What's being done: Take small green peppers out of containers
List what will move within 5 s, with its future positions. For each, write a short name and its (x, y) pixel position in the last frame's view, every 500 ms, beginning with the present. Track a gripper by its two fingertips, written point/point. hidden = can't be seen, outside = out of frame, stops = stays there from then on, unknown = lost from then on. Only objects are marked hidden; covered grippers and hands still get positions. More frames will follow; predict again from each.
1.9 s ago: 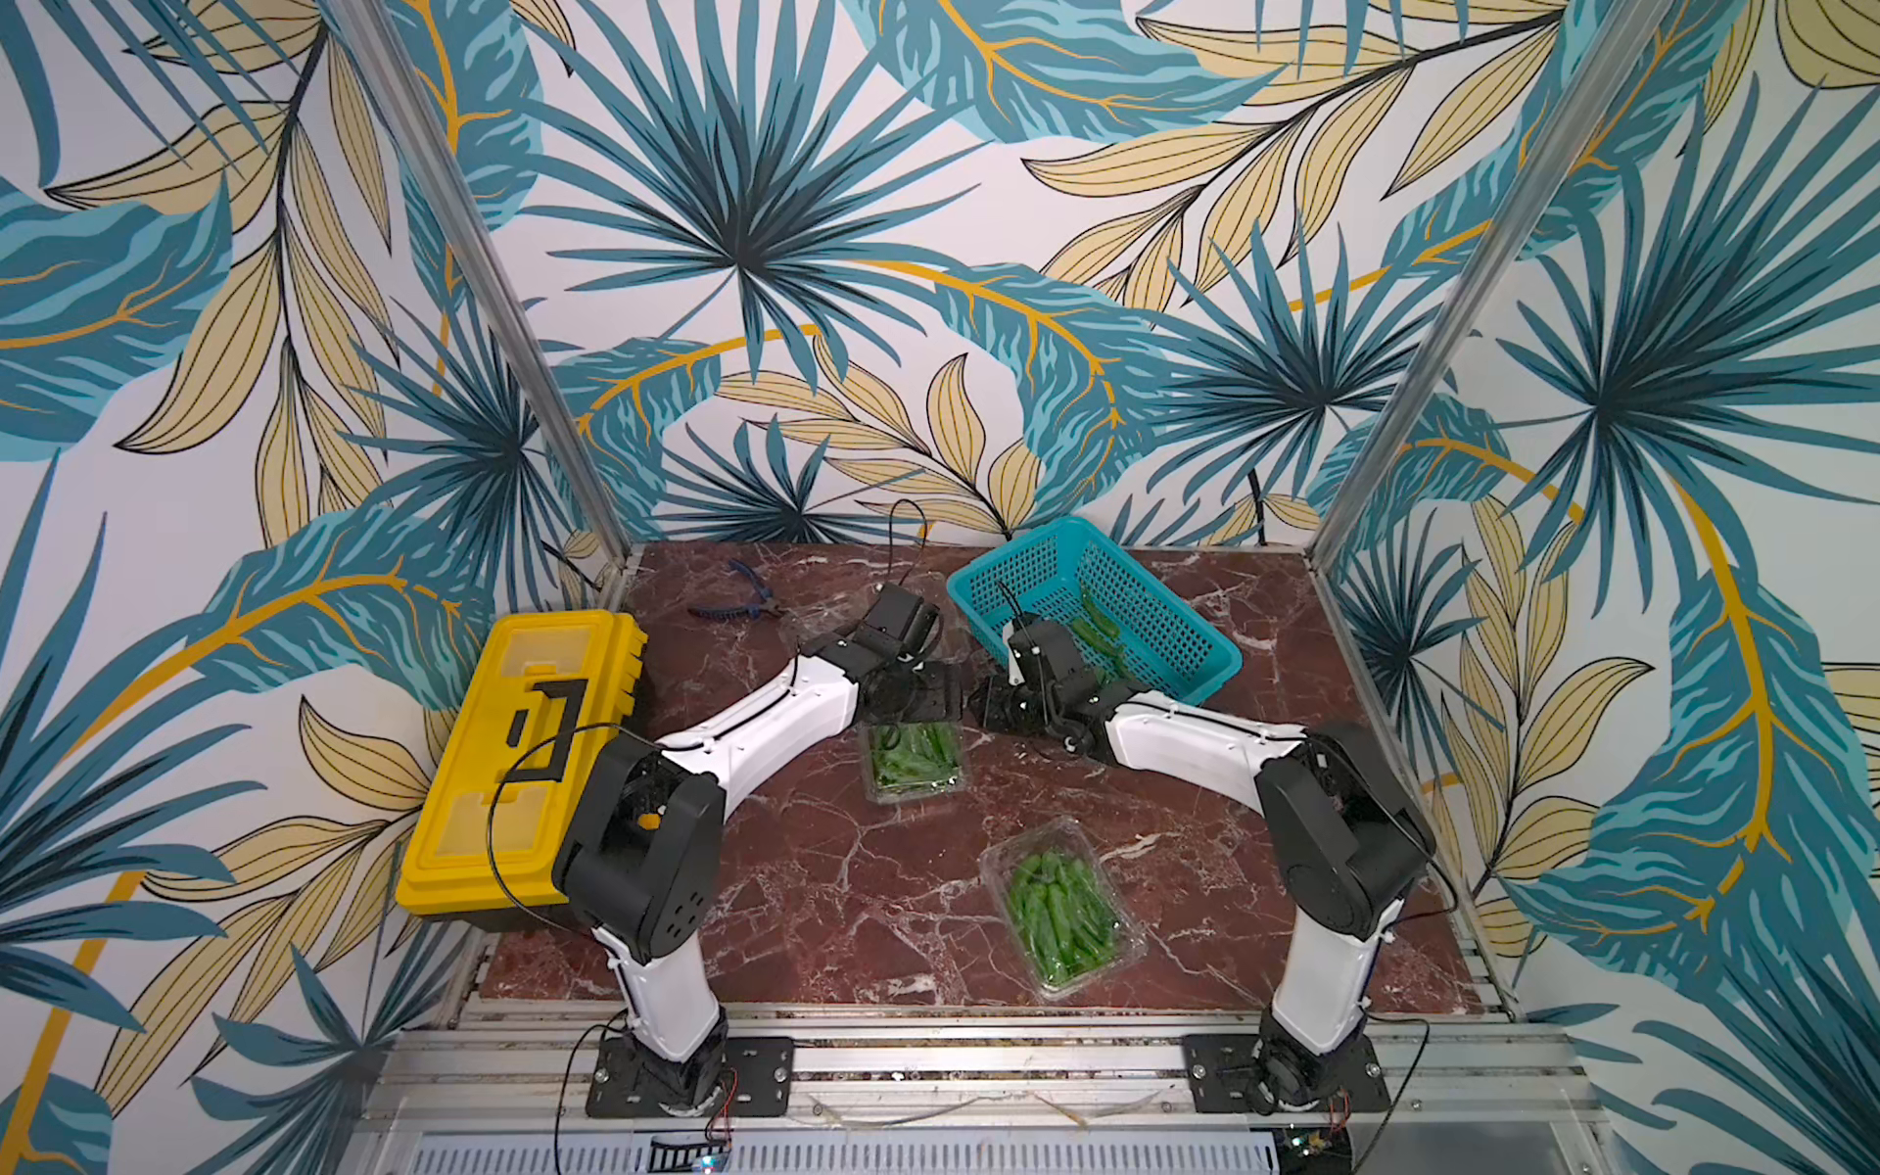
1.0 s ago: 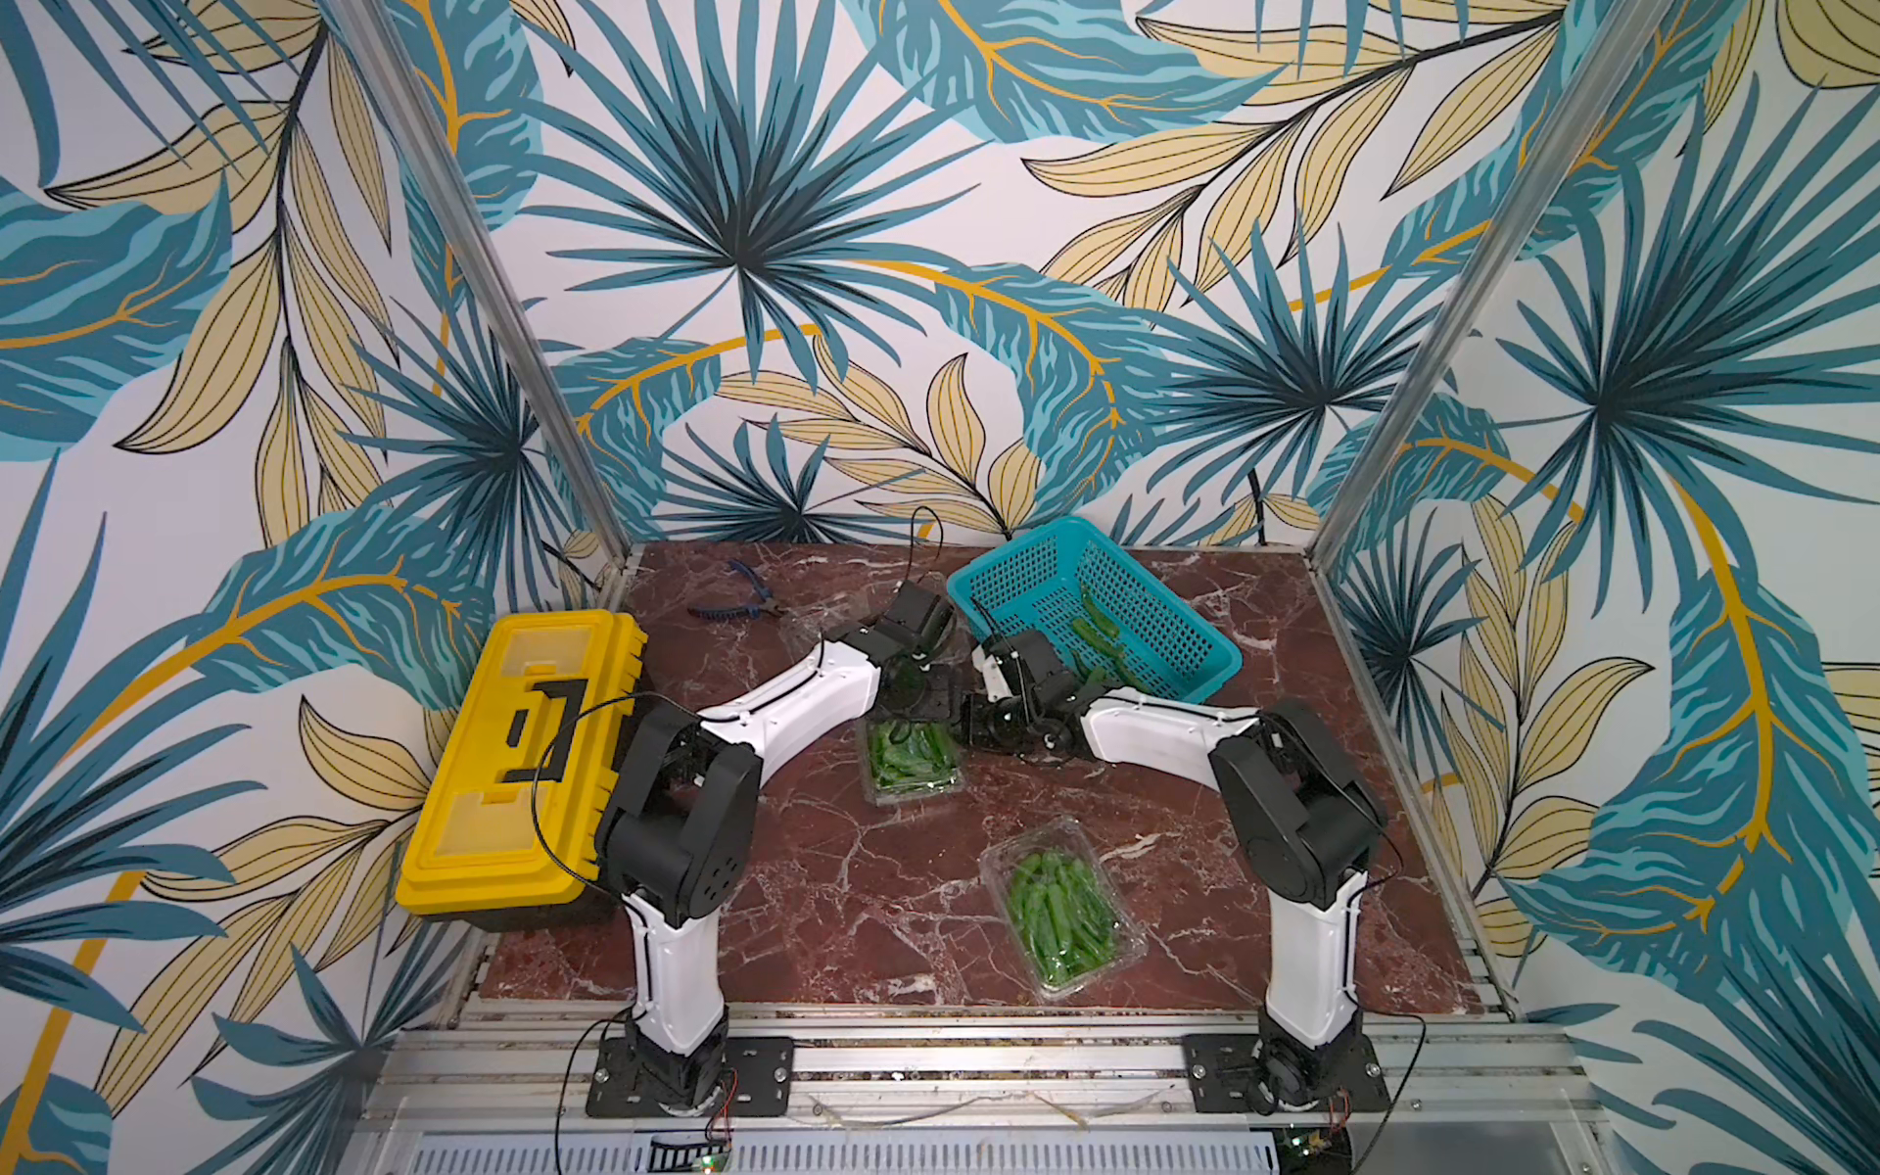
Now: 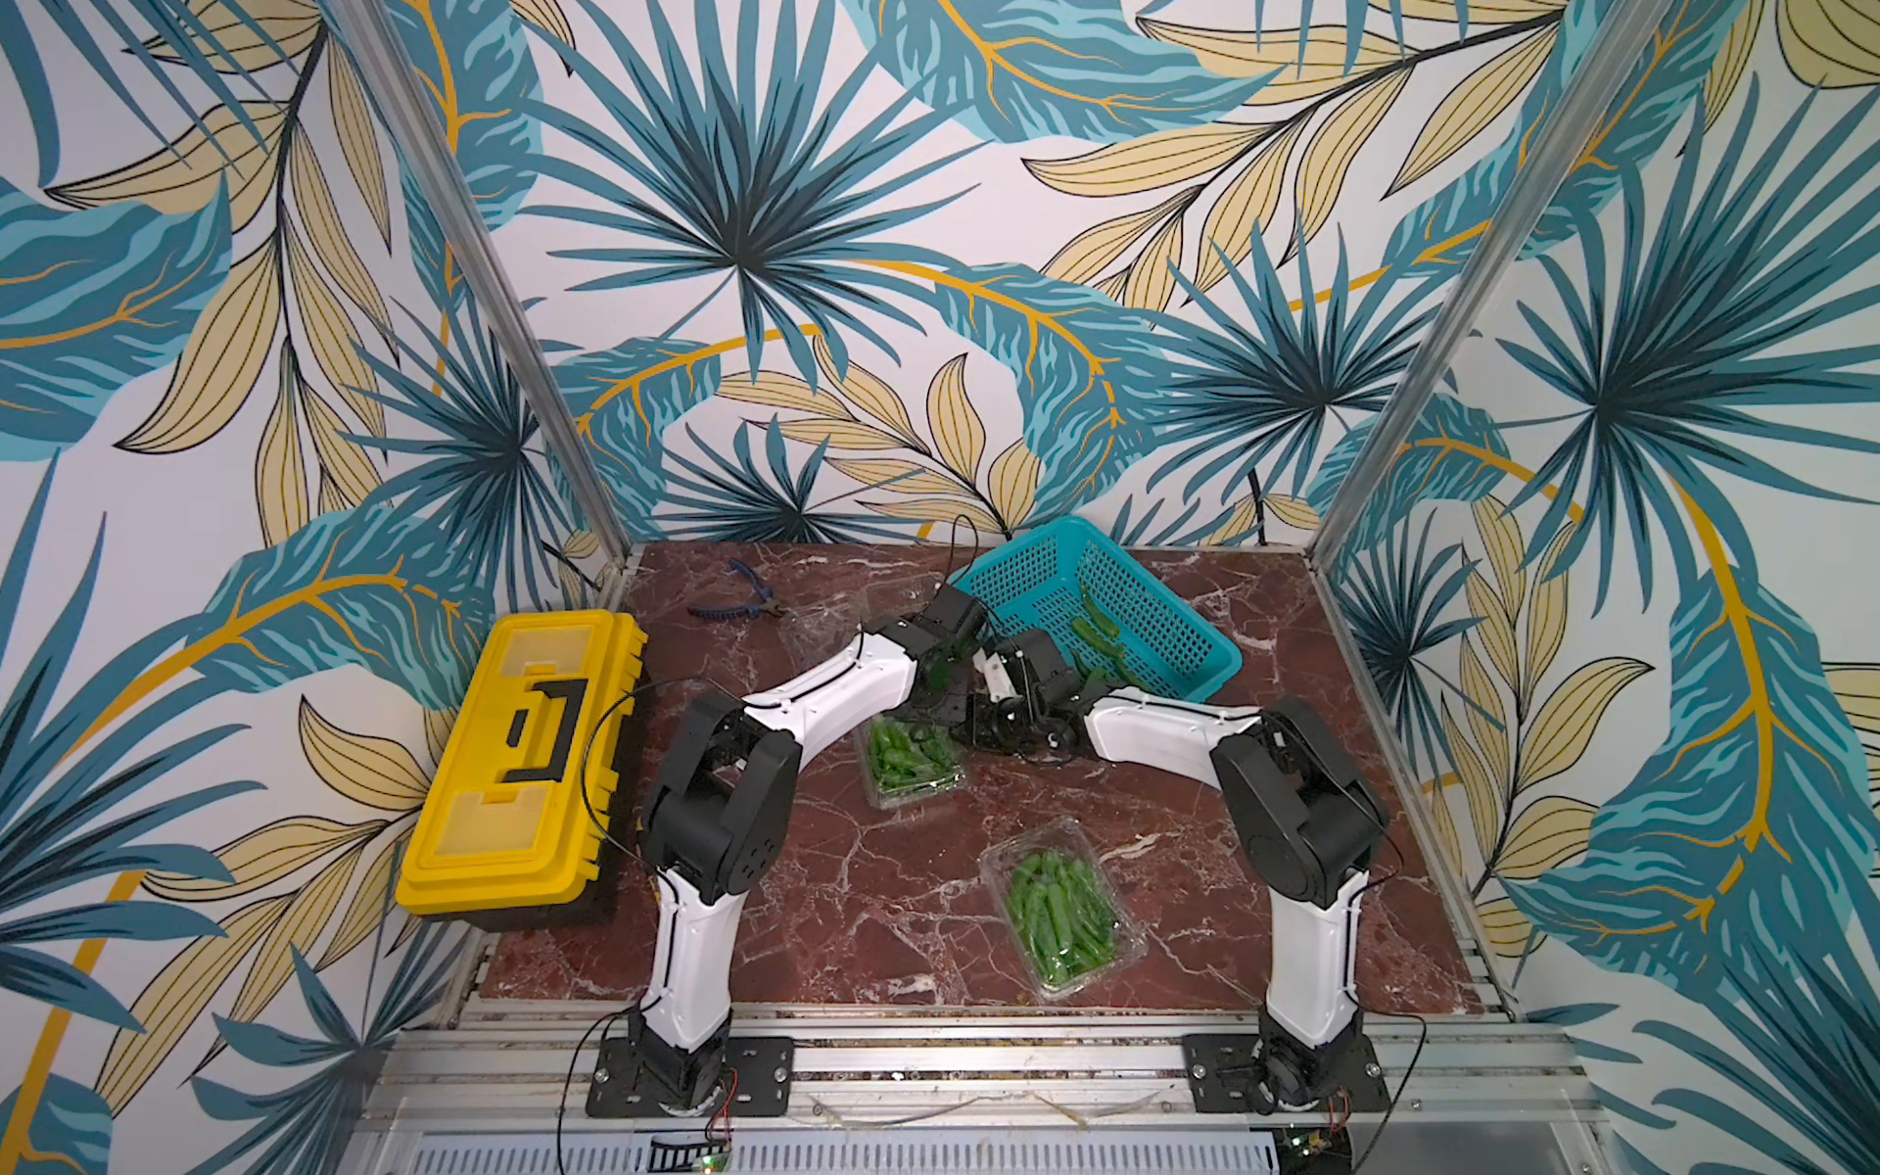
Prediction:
left gripper: (952, 726)/(934, 726) (949, 726)/(931, 726) (950, 716)/(934, 717) (952, 711)/(938, 714) (956, 720)/(941, 723) (958, 720)/(943, 723) (959, 720)/(944, 723) (959, 717)/(945, 721) (951, 703)/(940, 711) (942, 690)/(935, 705) (936, 679)/(929, 694)

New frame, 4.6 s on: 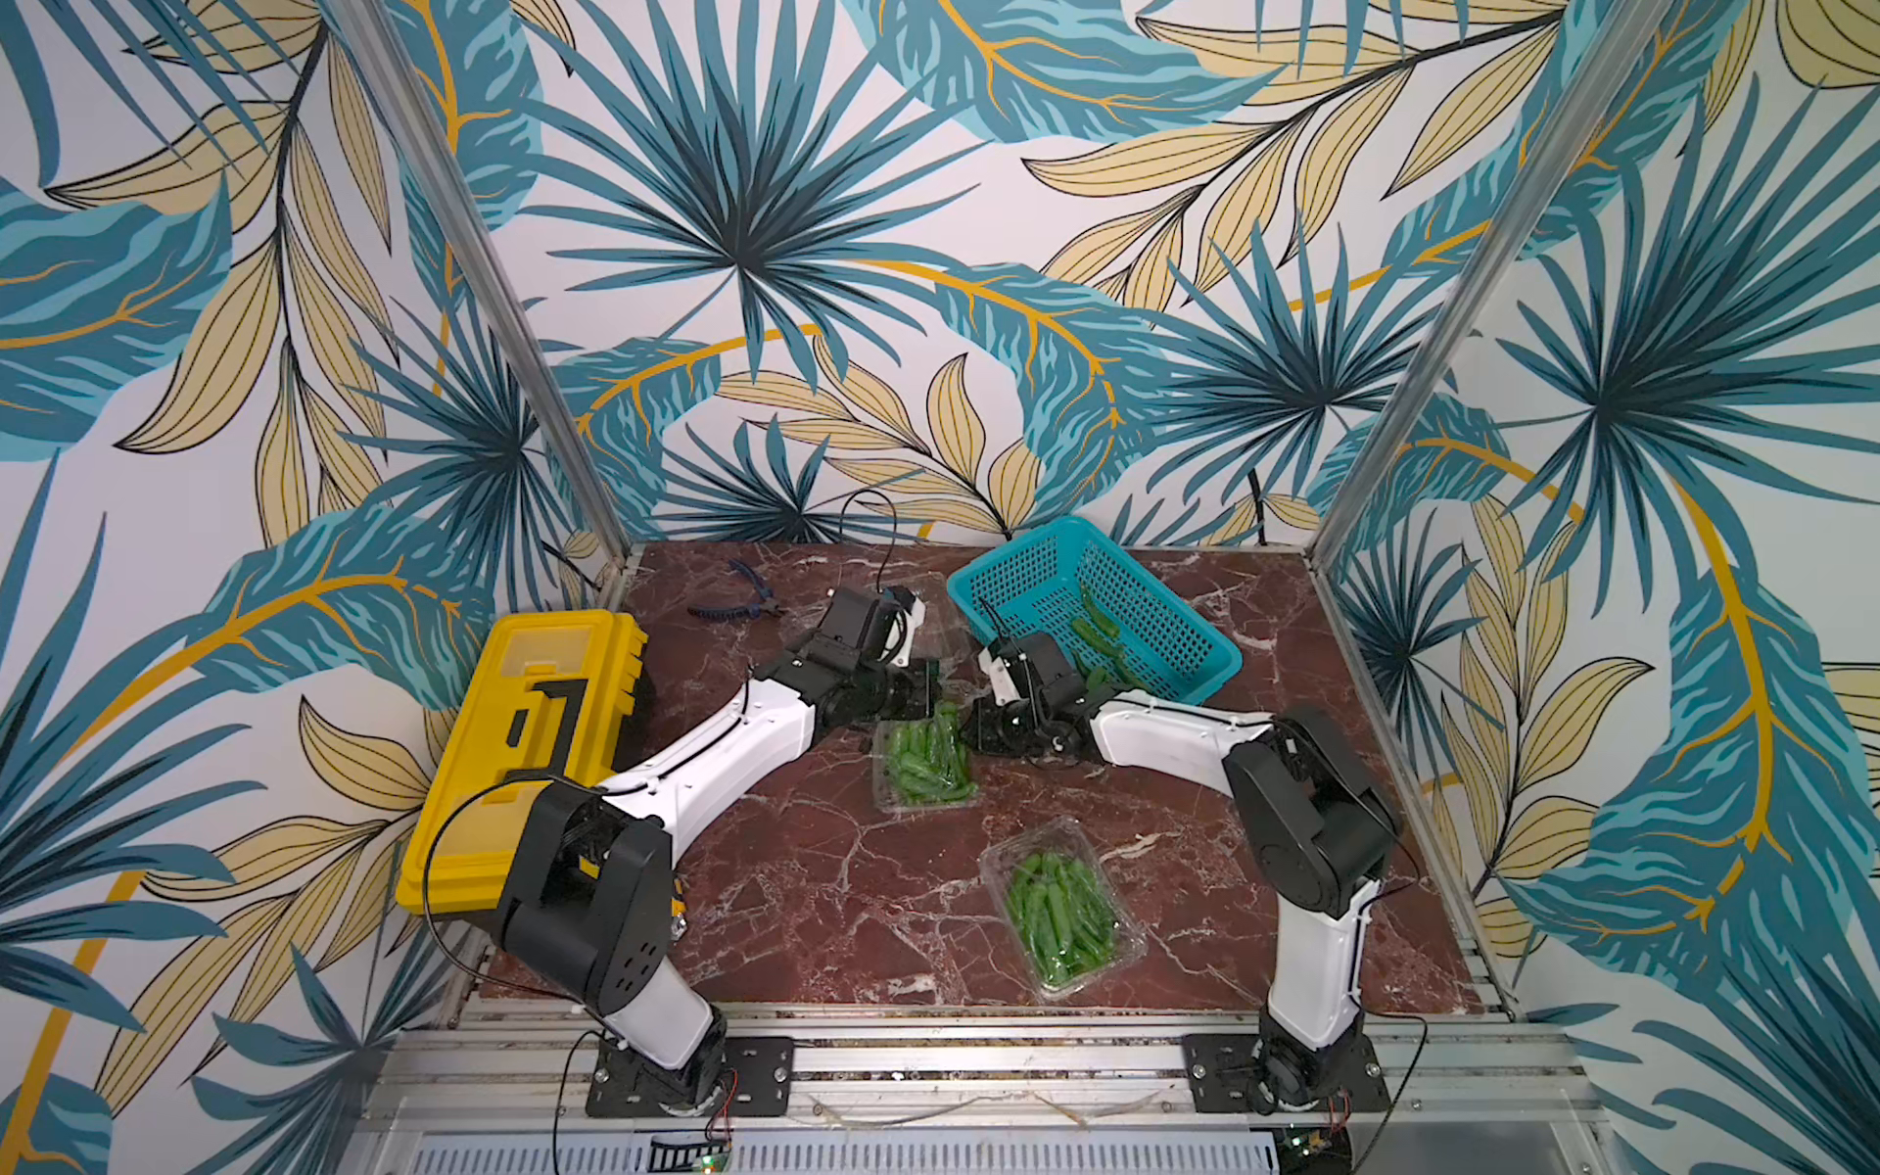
left gripper: (940, 687)/(934, 705) (935, 677)/(927, 692) (929, 666)/(921, 678) (906, 661)/(899, 677) (877, 658)/(874, 678) (887, 669)/(883, 689) (917, 677)/(911, 698) (959, 688)/(949, 709) (976, 717)/(951, 728) (977, 735)/(950, 741) (978, 746)/(949, 749)
right gripper: (963, 728)/(967, 740) (965, 715)/(969, 731) (966, 702)/(972, 722) (948, 727)/(960, 747) (924, 761)/(944, 782) (928, 755)/(942, 770) (968, 704)/(978, 719) (1087, 654)/(1094, 669) (1075, 696)/(1087, 714) stops

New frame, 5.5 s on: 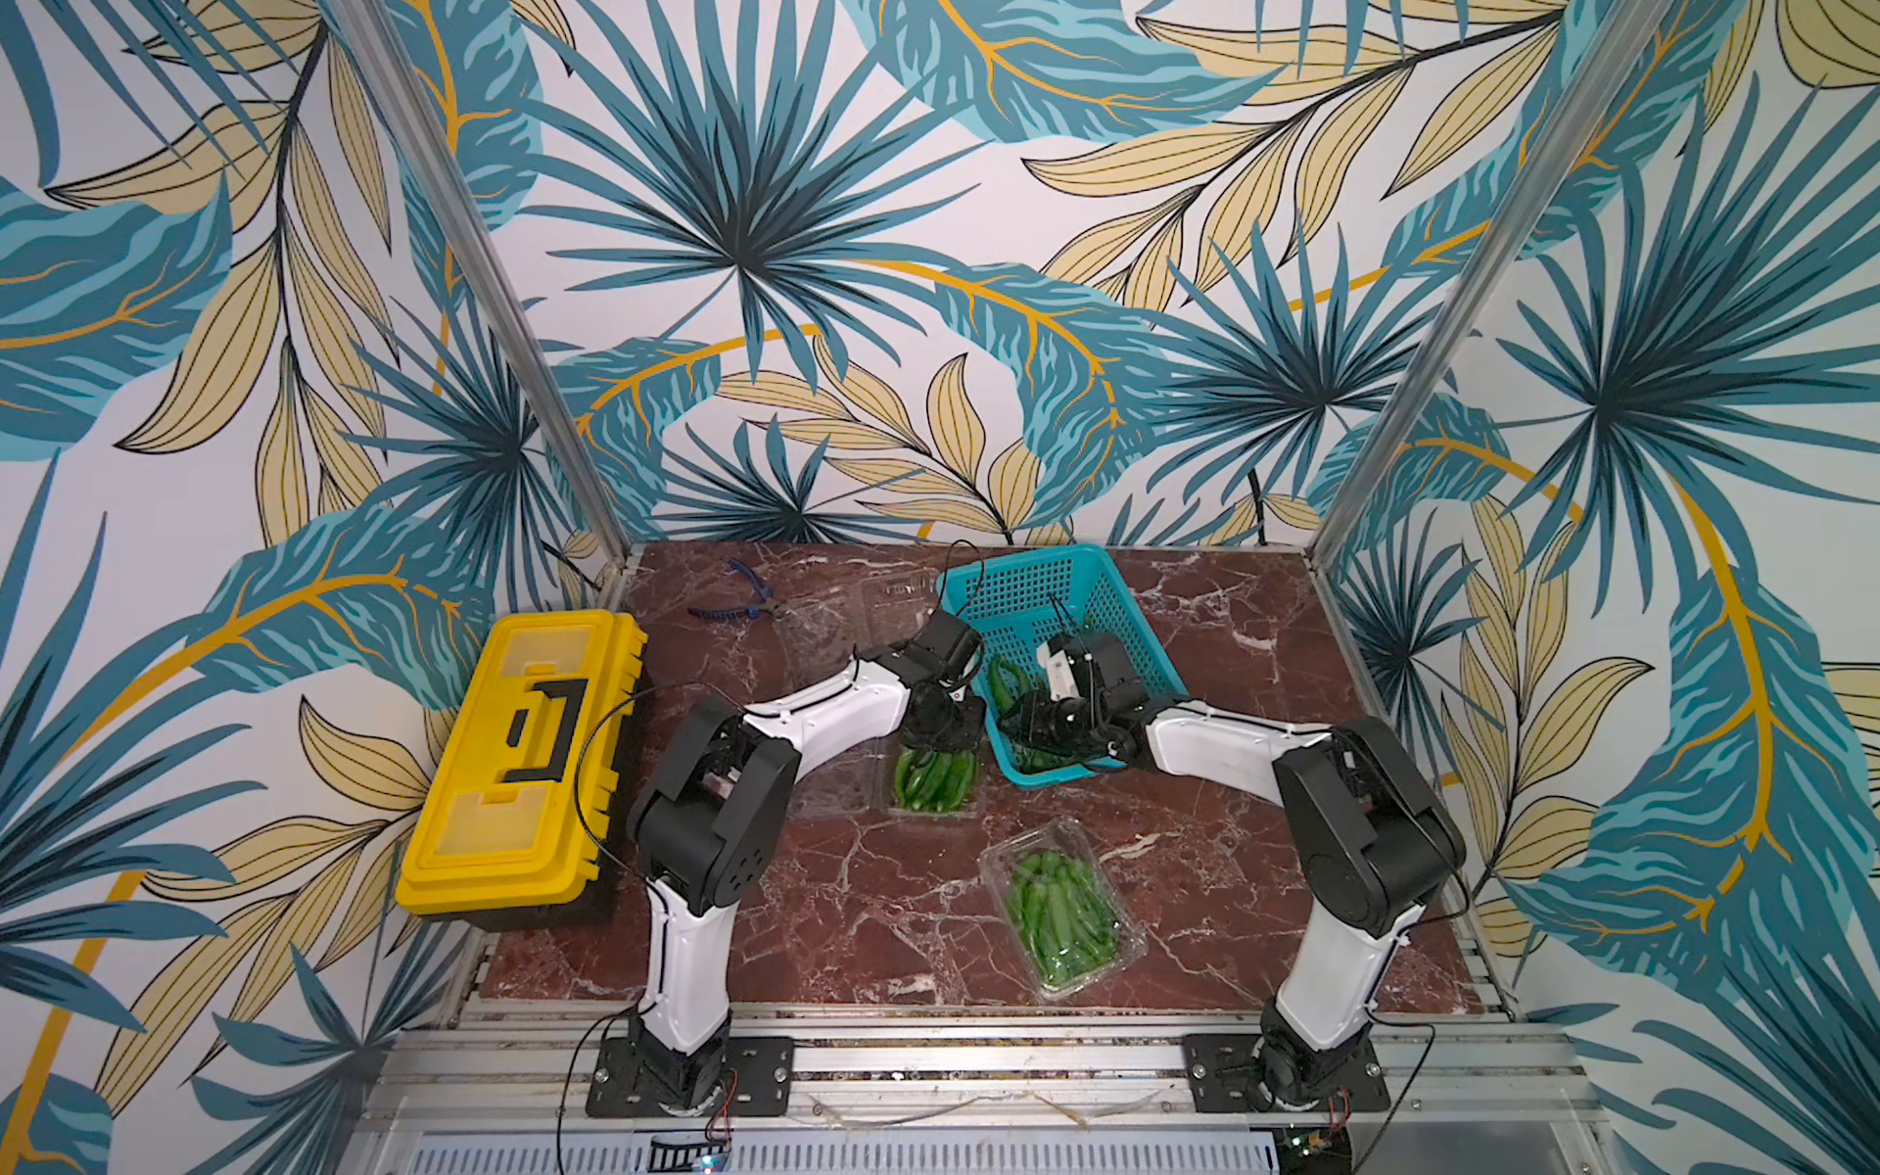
small green pepper: (934, 755) (925, 755) (925, 756) (925, 757) (916, 746) (891, 712) (981, 652) (1021, 681) hidden hidden hidden
left gripper: (972, 746)/(946, 749) (963, 720)/(931, 726) (952, 753)/(916, 755) (940, 764)/(914, 763) (924, 753)/(910, 751) (899, 713)/(885, 713) (1003, 637)/(988, 644) (1047, 641)/(1022, 650) (978, 643)/(958, 657) (893, 643)/(880, 663) (886, 661)/(872, 681)
right gripper: (1010, 723)/(1022, 740) (1005, 720)/(1016, 737) (1005, 720)/(1016, 737) (1005, 720)/(1016, 737) (1006, 718)/(1018, 736) (1013, 712)/(1024, 732) (1039, 708)/(1051, 731) (1045, 710)/(1057, 734) (990, 719)/(1007, 746) (925, 727)/(948, 759) (918, 733)/(942, 765)

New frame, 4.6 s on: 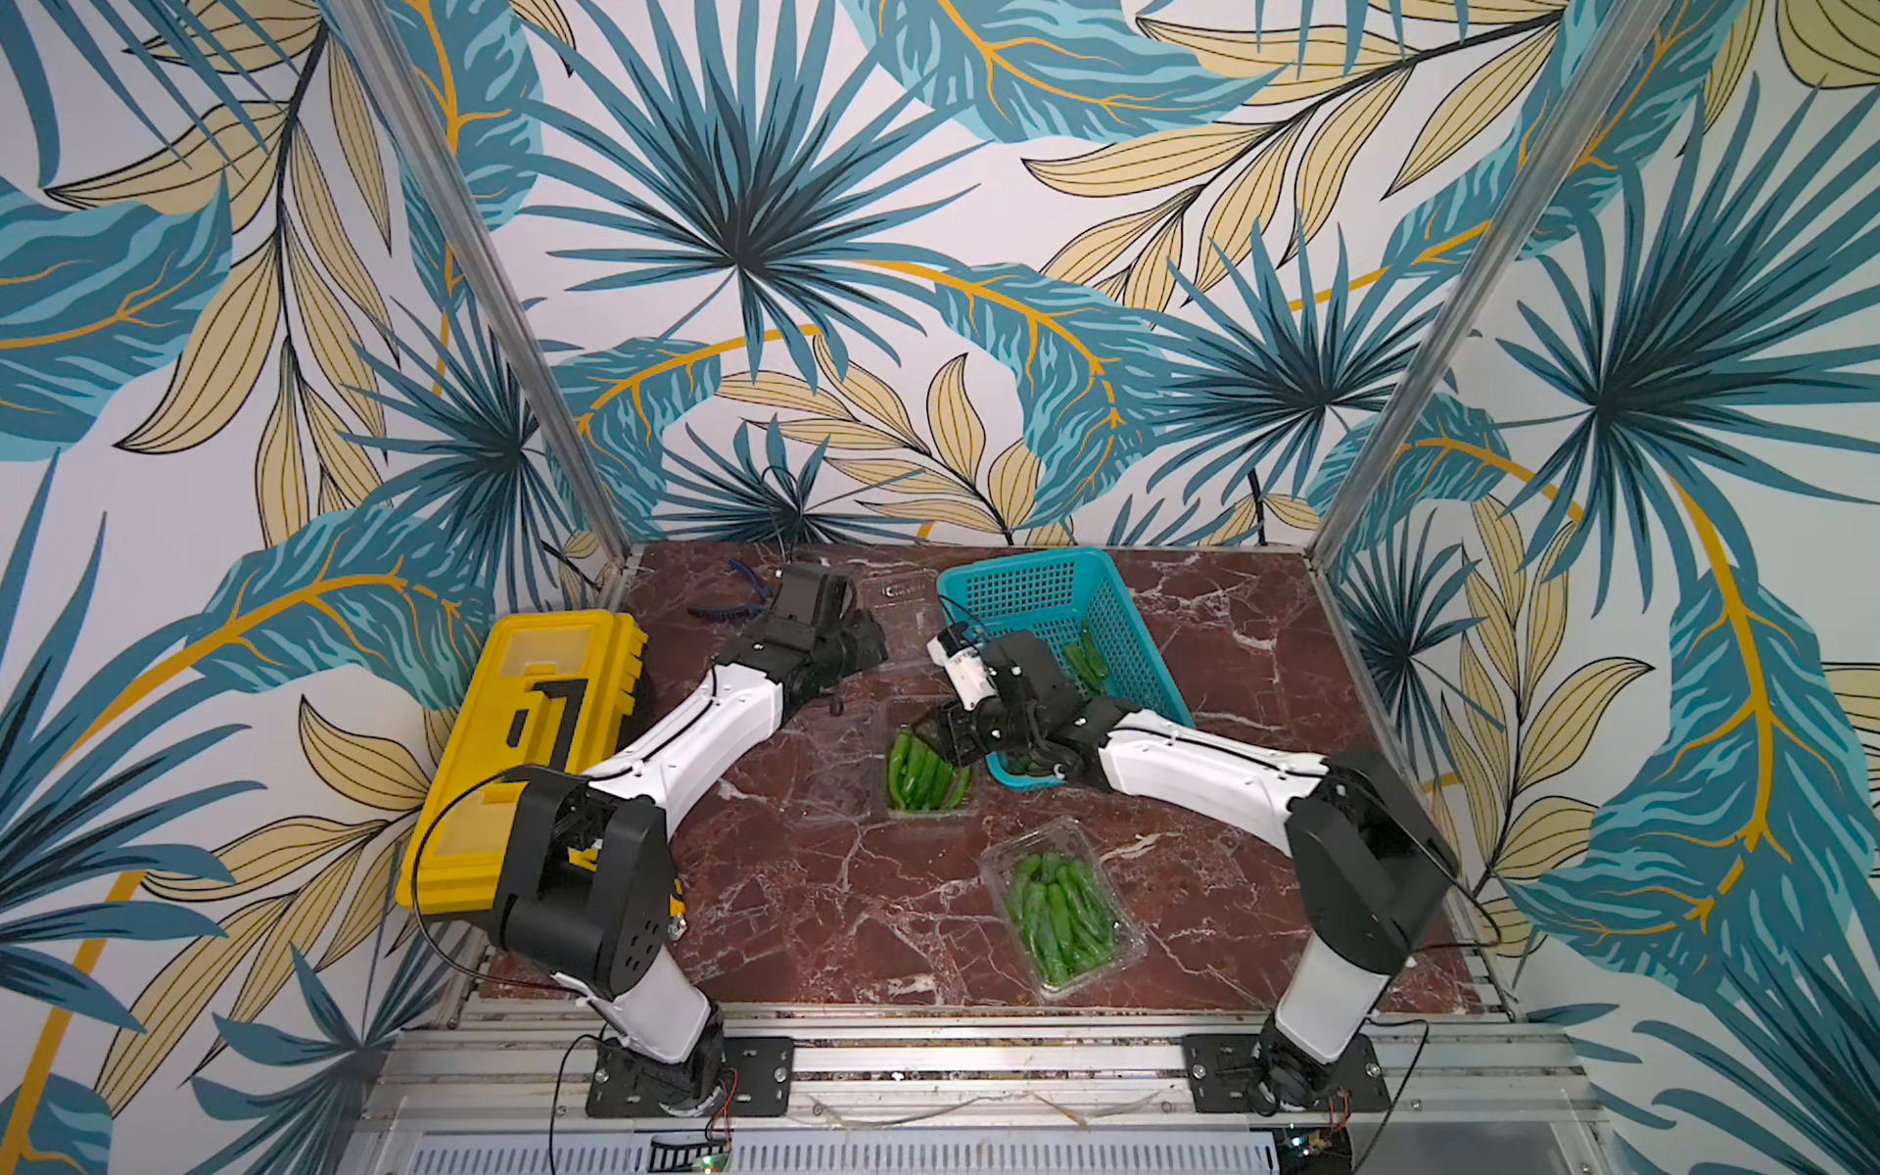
left gripper: (881, 643)/(869, 664) (887, 664)/(873, 683) (893, 684)/(876, 702) (895, 698)/(877, 715) stops
right gripper: (916, 728)/(940, 761) (919, 734)/(942, 765) (921, 740)/(944, 770) (919, 748)/(942, 776) (911, 761)/(931, 784) (913, 764)/(928, 781) (931, 761)/(943, 778) (929, 745)/(945, 769) (917, 756)/(937, 782) stops

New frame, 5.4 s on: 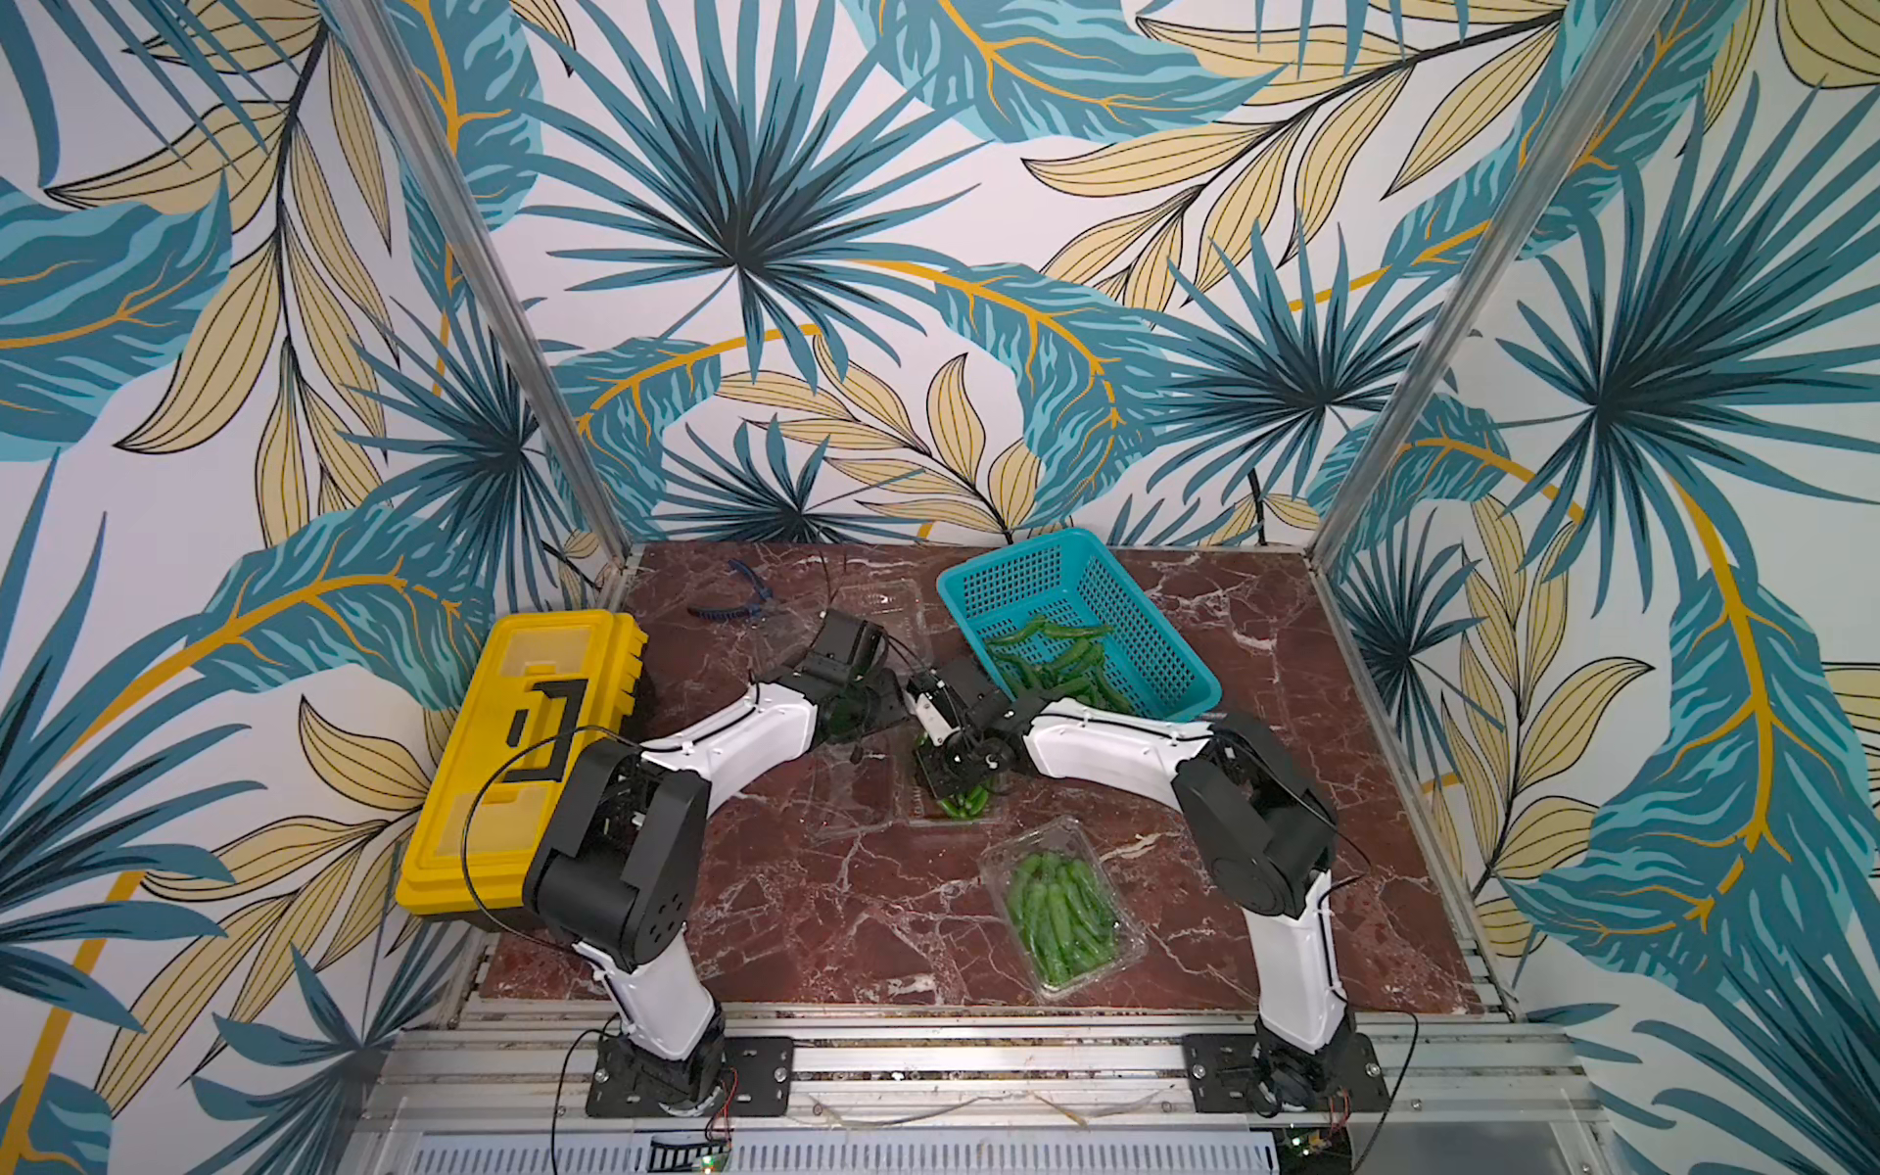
small green pepper: (931, 775) (927, 775) (925, 775) (925, 775) (926, 776) (929, 779) (932, 781) (934, 778) hidden (1052, 608) (1063, 639)
left gripper: (905, 705)/(887, 723) (907, 705)/(889, 723) (910, 705)/(892, 723) (926, 701)/(911, 721) (961, 715)/(935, 733) (966, 755)/(930, 759) (955, 770)/(927, 770) (954, 759)/(940, 758) (991, 704)/(977, 708) (1039, 634)/(1026, 644) (1064, 629)/(1047, 646)
right gripper: (934, 778)/(952, 793) (932, 770)/(947, 787) (935, 741)/(950, 761) (1021, 697)/(1032, 716) (1057, 711)/(1072, 731) (1057, 711)/(1072, 731) (1057, 711)/(1072, 731) (1058, 711)/(1073, 731) (1063, 711)/(1078, 731) (1074, 711)/(1089, 731) (1080, 719)/(1095, 739)

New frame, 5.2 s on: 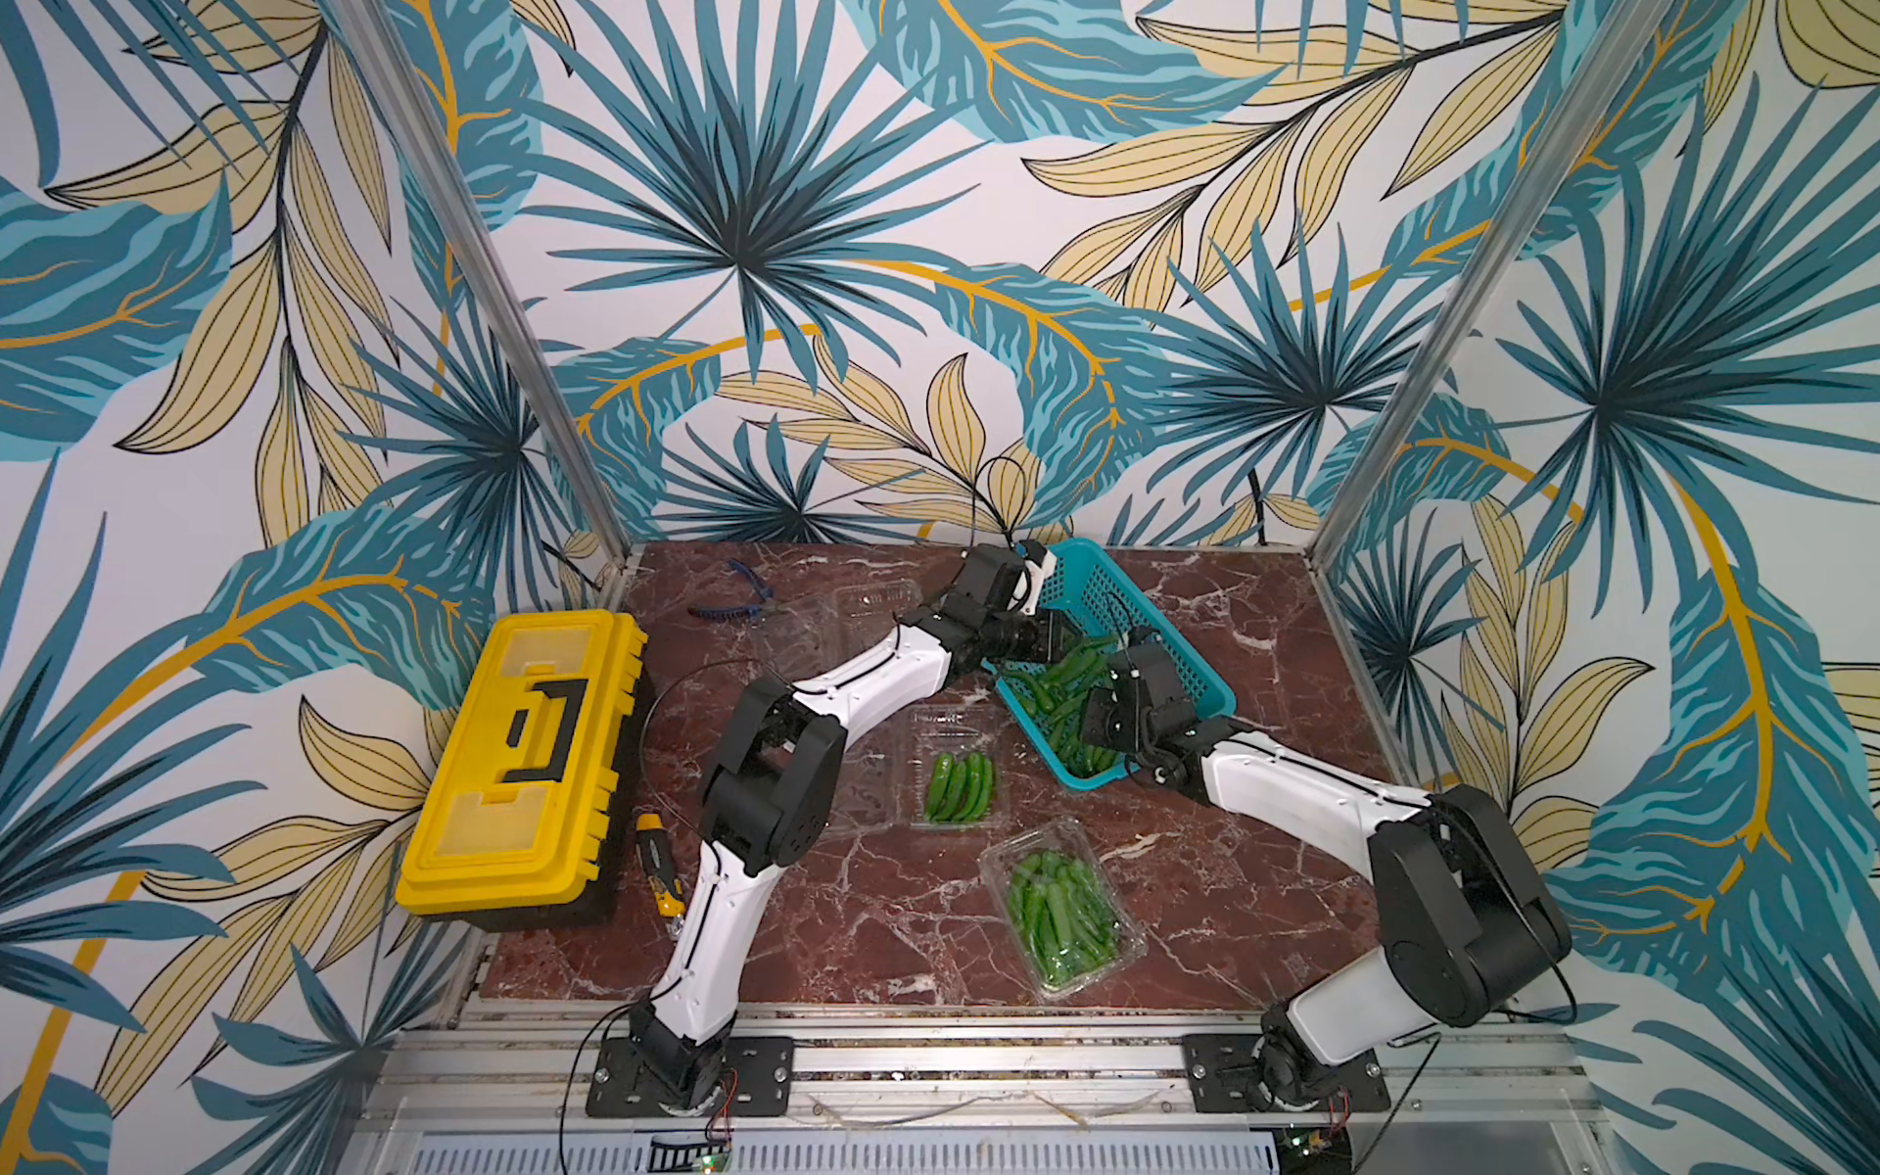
small green pepper: (940, 784) (940, 784) (940, 784) (952, 784) (958, 748) (1011, 712) (1078, 731) stops
left gripper: (1069, 637)/(1049, 658) (1028, 602)/(1010, 632) (913, 681)/(899, 702) (920, 681)/(905, 702) (926, 681)/(911, 703) (935, 681)/(921, 705) (949, 697)/(934, 718) (972, 736)/(949, 751) (979, 761)/(951, 769) (974, 775)/(945, 778) (963, 787)/(940, 784)
right gripper: (1081, 723)/(1096, 743) (1052, 731)/(1069, 758) (928, 752)/(955, 775) (937, 775)/(960, 790) (952, 755)/(966, 764) (1010, 721)/(1023, 732) (1091, 717)/(1105, 734) (1130, 704)/(1142, 726) (1146, 701)/(1157, 724) stops

